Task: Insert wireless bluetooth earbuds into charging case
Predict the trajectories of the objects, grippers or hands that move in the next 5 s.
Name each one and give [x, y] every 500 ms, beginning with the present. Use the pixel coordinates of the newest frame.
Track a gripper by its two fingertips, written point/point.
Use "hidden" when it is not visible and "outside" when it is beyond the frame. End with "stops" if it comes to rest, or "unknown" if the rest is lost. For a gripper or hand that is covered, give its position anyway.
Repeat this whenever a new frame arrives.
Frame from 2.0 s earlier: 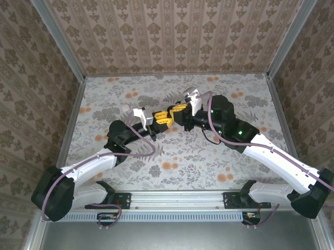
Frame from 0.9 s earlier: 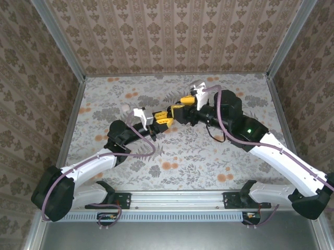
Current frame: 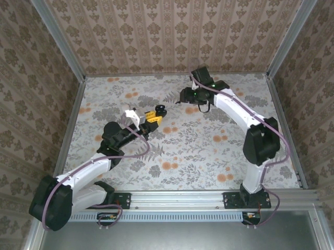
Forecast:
black round charging case: [161, 110] [159, 111] [163, 113] [162, 109] [166, 110] [169, 111] [169, 113] [165, 118] [164, 119] stops
black earbud: [178, 103] [178, 103] [178, 103] hidden hidden hidden hidden [187, 142] stops
robot's left gripper: [159, 114]/[160, 116] [157, 115]/[158, 116] [161, 115]/[162, 117] [161, 111]/[162, 113] [160, 109]/[161, 110] [167, 112]/[168, 113] [167, 116]/[169, 118] [162, 121]/[164, 123] [161, 122]/[162, 124] stops
robot's right gripper: [181, 97]/[190, 98] [176, 101]/[182, 102] [176, 99]/[182, 100] [177, 99]/[182, 100] [180, 103]/[183, 103] [187, 126]/[189, 125] [184, 139]/[190, 137] [184, 138]/[192, 139] [183, 141]/[190, 143] [180, 138]/[187, 140] [180, 139]/[186, 140]

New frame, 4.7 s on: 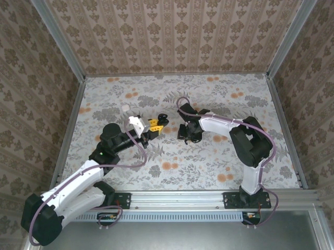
black round charging case: [163, 120] [163, 120] [163, 120] [165, 118] [168, 116] [170, 115] [171, 113] [169, 110] stops
black earbud: [186, 142] [186, 142] [186, 141] hidden hidden hidden [179, 109] [173, 107] stops
robot's left gripper: [160, 123]/[162, 125] [160, 123]/[161, 125] [160, 123]/[162, 125] [163, 122]/[164, 124] [166, 120]/[167, 122] [168, 118]/[169, 120] [170, 117]/[171, 119] [167, 112]/[168, 114] stops
robot's right gripper: [180, 137]/[186, 139] [181, 140]/[186, 140] [183, 139]/[185, 139] [184, 123]/[186, 124] [184, 115]/[186, 115] [185, 108]/[186, 108] [179, 105]/[180, 104] [174, 104]/[175, 104] [172, 104]/[173, 104] [172, 106]/[173, 106] [172, 107]/[174, 107]

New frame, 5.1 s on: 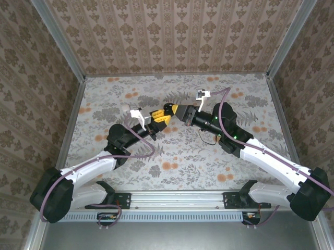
black round charging case: [169, 109] [169, 109] [171, 110] [181, 112] [184, 113] [183, 113] [183, 113] [173, 123] [163, 134] [166, 134] [166, 134]
black earbud: [171, 108] [170, 108] [172, 108] [182, 110] hidden hidden hidden hidden hidden hidden hidden
robot's left gripper: [168, 112]/[169, 114] [167, 112]/[169, 114] [169, 113]/[170, 115] [180, 114]/[181, 116] [184, 116]/[184, 118] [184, 115]/[185, 117] [181, 114]/[181, 115] [155, 119]/[157, 119] [162, 135]/[163, 135] [159, 135]/[167, 134] [122, 110]/[139, 111]
robot's right gripper: [172, 107]/[174, 107] [171, 107]/[175, 107] [185, 105]/[191, 106] [189, 104]/[194, 106] [185, 104]/[188, 106] [185, 105]/[187, 107] [190, 115]/[193, 115] [197, 118]/[204, 119] [211, 122]/[227, 124] [222, 124]/[242, 128] [227, 118]/[247, 120]

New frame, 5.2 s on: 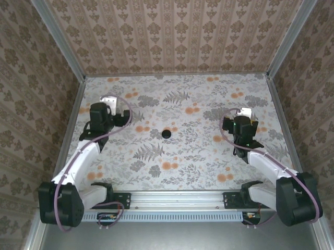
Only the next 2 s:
robot's left gripper: [108, 110]/[127, 111] [97, 127]/[116, 126] [101, 122]/[120, 122] [100, 117]/[118, 116] [101, 118]/[119, 117]

